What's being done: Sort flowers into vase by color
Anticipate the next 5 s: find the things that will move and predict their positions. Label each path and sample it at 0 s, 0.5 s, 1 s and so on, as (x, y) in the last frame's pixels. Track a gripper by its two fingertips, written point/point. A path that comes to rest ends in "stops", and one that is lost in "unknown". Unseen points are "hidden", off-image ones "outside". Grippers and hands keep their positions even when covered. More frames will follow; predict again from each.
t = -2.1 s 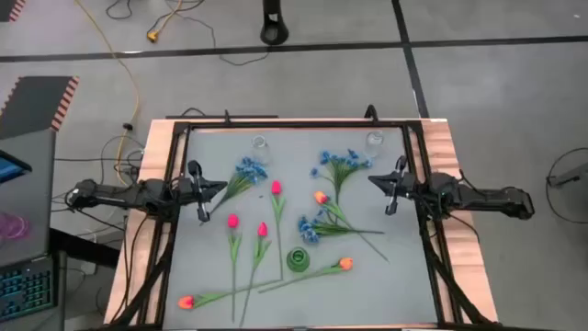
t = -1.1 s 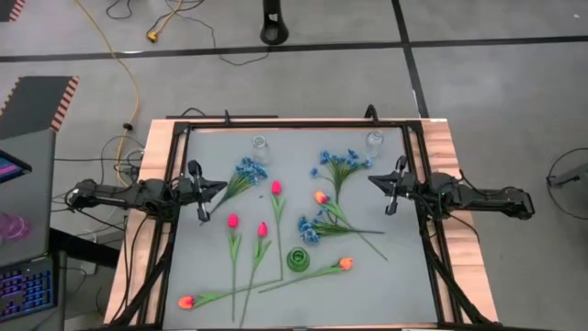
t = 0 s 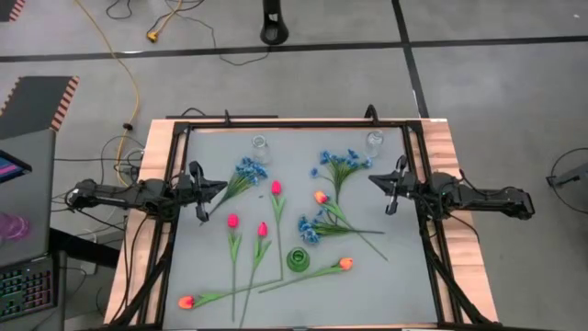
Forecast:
blue flower bunch: (242, 179) (242, 179) (242, 179) (242, 179) (242, 179) (242, 179) (242, 178) (242, 180) (250, 195) (274, 171) (274, 146)
robot's left gripper: (228, 185)/(228, 185) (226, 179)/(226, 180) (224, 170)/(229, 179) (229, 171)/(237, 180) (233, 173)/(240, 182) (238, 179)/(244, 188) (244, 179)/(245, 180) (242, 182)/(242, 183) (253, 194)/(253, 194) (274, 168)/(274, 168) (286, 115)/(286, 115)

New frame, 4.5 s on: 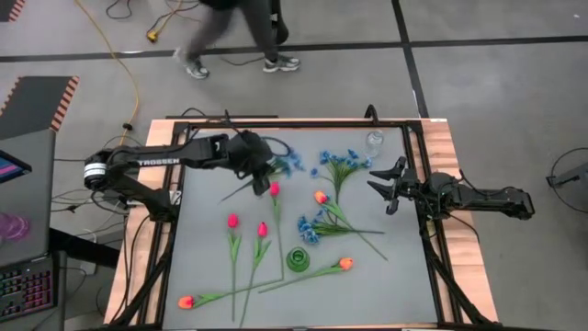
blue flower bunch: (274, 171) (274, 146) (274, 121) (274, 102) (270, 106) (264, 111) (251, 123) (246, 124) stops
robot's left gripper: (274, 168)/(274, 168) (286, 115)/(286, 115) (279, 102)/(279, 102) (271, 106)/(271, 106) (268, 108)/(269, 109) (255, 111)/(260, 119) (240, 124)/(245, 133) (233, 134)/(237, 143) (227, 154)/(230, 163) (244, 174)/(246, 183) (245, 179)/(246, 188)
robot's right gripper: (367, 182)/(369, 173) (367, 182)/(369, 173) (367, 182)/(369, 173) (367, 182)/(369, 173) (367, 182)/(369, 173) (367, 182)/(369, 173) (367, 179)/(370, 170) (371, 171)/(374, 163) (366, 169)/(369, 161) (349, 165)/(352, 158) (338, 167)/(342, 163)

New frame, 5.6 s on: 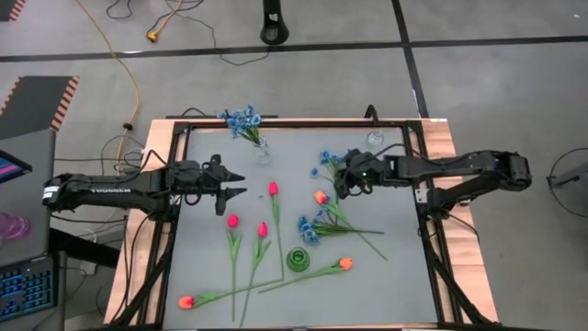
blue flower bunch: (340, 172) (340, 172) (340, 172) (340, 172) (339, 171) (338, 170) (333, 171) (324, 163) (315, 146) (310, 127) (311, 119)
orange tulip: (338, 214) (338, 214) (338, 214) (338, 214) (338, 214) (338, 214) (344, 216) (346, 215) (340, 210) (331, 201) (330, 200)
robot's right gripper: (335, 174)/(338, 171) (335, 169)/(338, 167) (334, 165)/(343, 160) (342, 172)/(353, 169) (332, 181)/(342, 178) (334, 183)/(343, 180) (334, 181)/(336, 181) (321, 175)/(322, 175) (317, 157)/(318, 157) (310, 144)/(311, 143) (311, 134)/(311, 133)

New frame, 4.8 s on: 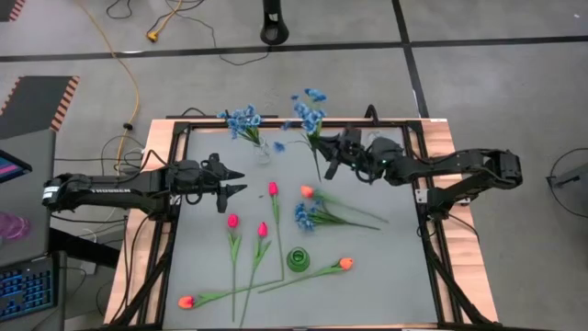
blue flower bunch: (310, 121) (313, 115) (291, 114) (281, 123) (273, 134) (265, 145) (263, 149) (262, 149) (259, 141) (256, 129) (253, 120)
robot's left gripper: (244, 177)/(247, 186) (244, 177)/(247, 186) (245, 176)/(247, 185) (251, 170)/(253, 180) (265, 164)/(267, 174) (275, 162)/(278, 173) (277, 166)/(278, 170) (277, 166)/(278, 167) (268, 153)/(268, 153) (263, 137)/(263, 137) (262, 130)/(262, 131)
robot's right gripper: (310, 138)/(311, 137) (309, 132)/(309, 131) (287, 130)/(287, 129) (277, 145)/(277, 144) (272, 158)/(272, 157) (269, 162)/(269, 161) (269, 163)/(269, 161) (269, 165)/(269, 160) (269, 162)/(271, 150) (274, 162)/(277, 150) (275, 164)/(277, 152)

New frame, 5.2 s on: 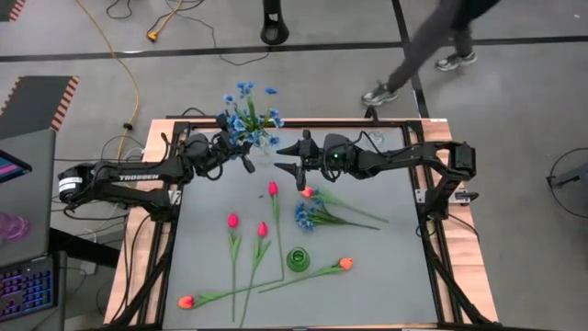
blue flower bunch: (253, 120) (259, 122) (257, 119) (258, 121) (255, 124) (250, 127) (248, 131) (257, 135) stops
robot's left gripper: (262, 130)/(262, 131) (268, 133)/(269, 134) (265, 127)/(266, 128) (264, 132)/(265, 133) (263, 132)/(266, 136) (251, 133)/(257, 141) (246, 135)/(252, 143) (251, 140)/(257, 148) (237, 136)/(244, 143) (230, 141)/(237, 148) (217, 147)/(224, 154)
robot's right gripper: (275, 164)/(277, 152) (274, 165)/(277, 154) (275, 166)/(277, 155) (275, 166)/(277, 155) (275, 166)/(277, 154) (275, 164)/(278, 152) (275, 162)/(278, 151) (275, 162)/(278, 151) (275, 162)/(278, 151) (278, 162)/(280, 151) (294, 164)/(296, 152)

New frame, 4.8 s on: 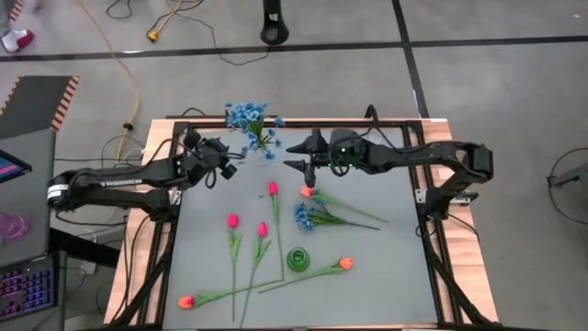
blue flower bunch: (319, 218) (319, 218) (319, 218) (318, 217) (316, 216) (315, 216) (316, 215) (314, 210) (311, 185) (312, 143) (309, 120)
robot's left gripper: (220, 140)/(227, 147) (228, 166)/(234, 173) (238, 181)/(242, 190) (243, 187)/(246, 196) (245, 189)/(249, 198) (245, 189)/(249, 198) (245, 189)/(249, 198) (245, 189)/(249, 197) (245, 188)/(249, 196) stops
robot's right gripper: (284, 162)/(287, 150) (309, 182)/(310, 170) (328, 222)/(329, 210) (329, 229)/(332, 218) (323, 226)/(327, 216) (323, 224)/(325, 217) (325, 221)/(326, 220) (321, 218)/(322, 217) (318, 197)/(319, 196) (317, 158)/(317, 157) (307, 135)/(308, 133)

